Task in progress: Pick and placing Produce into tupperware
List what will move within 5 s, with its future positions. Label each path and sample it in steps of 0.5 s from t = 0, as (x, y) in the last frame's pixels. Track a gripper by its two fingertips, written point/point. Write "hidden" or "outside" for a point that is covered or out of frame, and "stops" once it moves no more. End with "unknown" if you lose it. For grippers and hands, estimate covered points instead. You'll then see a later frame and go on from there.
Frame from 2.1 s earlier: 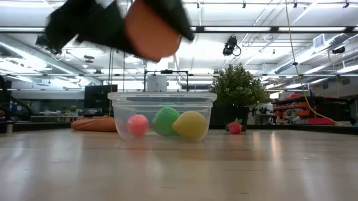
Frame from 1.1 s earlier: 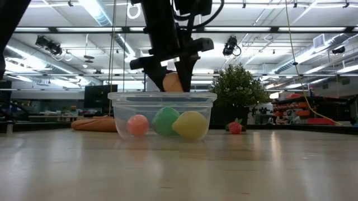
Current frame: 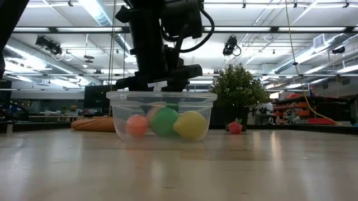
robot's left gripper: (154, 119)/(175, 118) (175, 94)/(201, 84) outside outside outside outside outside outside stops
robot's right gripper: outside outside outside (299, 37)/(316, 42) (284, 51)/(298, 57) (262, 57)/(275, 63) (250, 75)/(264, 79) (236, 92)/(249, 96) (226, 107)/(246, 111) (225, 118)/(245, 122) (222, 128)/(243, 131)

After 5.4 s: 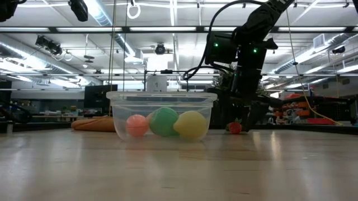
red toy strawberry: (235, 127) (235, 127) (235, 127) (234, 127) (218, 111) (201, 95) (184, 79) (179, 70) (173, 74) (175, 95) (173, 99)
robot's right gripper: (222, 128)/(241, 131) (223, 128)/(240, 131) (224, 128)/(239, 131) (227, 129)/(236, 130) (224, 128)/(231, 129) (201, 106)/(208, 109) (181, 79)/(187, 82) (176, 68)/(182, 72) (170, 67)/(177, 72) (171, 98)/(178, 101) (169, 96)/(176, 100)

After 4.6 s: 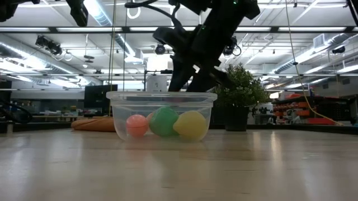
robot's right gripper: (169, 98)/(177, 102) (169, 97)/(176, 101) (167, 96)/(177, 102) (168, 96)/(179, 102) (197, 43)/(202, 48) (240, 4)/(240, 4) (261, 8)/(261, 8) (273, 14)/(273, 14) (287, 13)/(287, 13) (279, 21)/(279, 21) (275, 38)/(275, 38)

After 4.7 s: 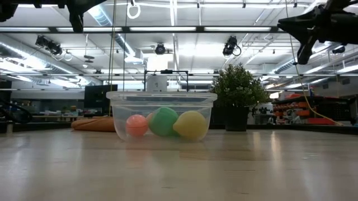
robot's left gripper: outside outside outside outside outside outside outside outside (87, 11)/(87, 11) (88, 39)/(88, 39) (86, 47)/(85, 47)
robot's right gripper: (277, 24)/(277, 24) (274, 35)/(274, 35) (277, 27)/(277, 27) stops

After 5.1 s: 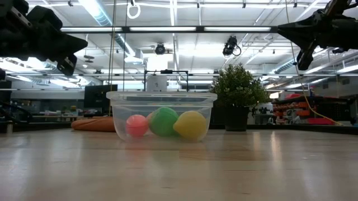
robot's right gripper: (277, 29)/(277, 29) (286, 39)/(286, 39) (289, 48)/(289, 48) stops

